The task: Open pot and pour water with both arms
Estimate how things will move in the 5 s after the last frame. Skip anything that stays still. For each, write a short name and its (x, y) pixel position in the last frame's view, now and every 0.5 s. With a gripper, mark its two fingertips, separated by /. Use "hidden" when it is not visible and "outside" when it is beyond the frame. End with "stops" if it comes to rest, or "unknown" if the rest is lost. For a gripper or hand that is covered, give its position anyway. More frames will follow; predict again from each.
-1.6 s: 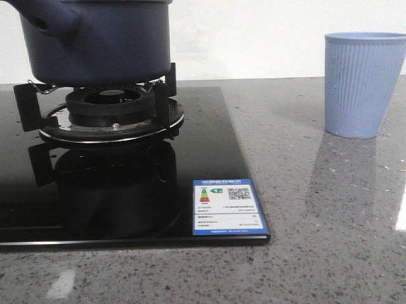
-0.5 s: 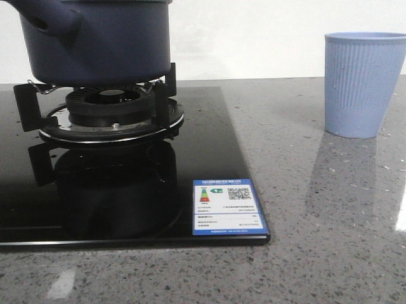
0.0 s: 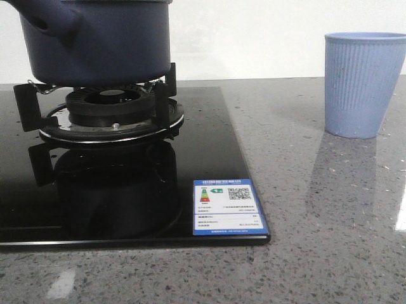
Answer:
right gripper: outside outside outside outside outside outside outside outside outside (358, 28)/(403, 27) (325, 49)/(396, 50)

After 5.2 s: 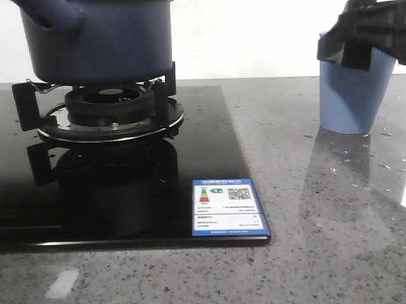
light blue ribbed cup: (356, 81) (356, 80) (367, 79) hidden hidden hidden hidden hidden hidden hidden hidden
right gripper: (320, 50)/(393, 51) (319, 62)/(388, 60) (329, 68)/(392, 67) outside outside outside outside outside outside outside outside

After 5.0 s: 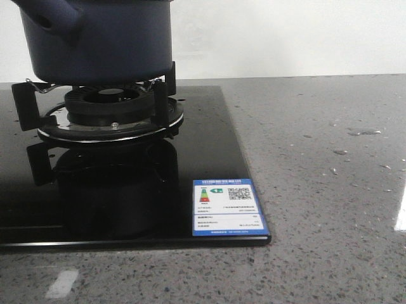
light blue ribbed cup: hidden hidden hidden hidden hidden (344, 68) (346, 81) (356, 86) (366, 91) stops
right gripper: outside outside outside outside outside (310, 67)/(371, 61) (312, 80)/(373, 73) outside outside outside outside

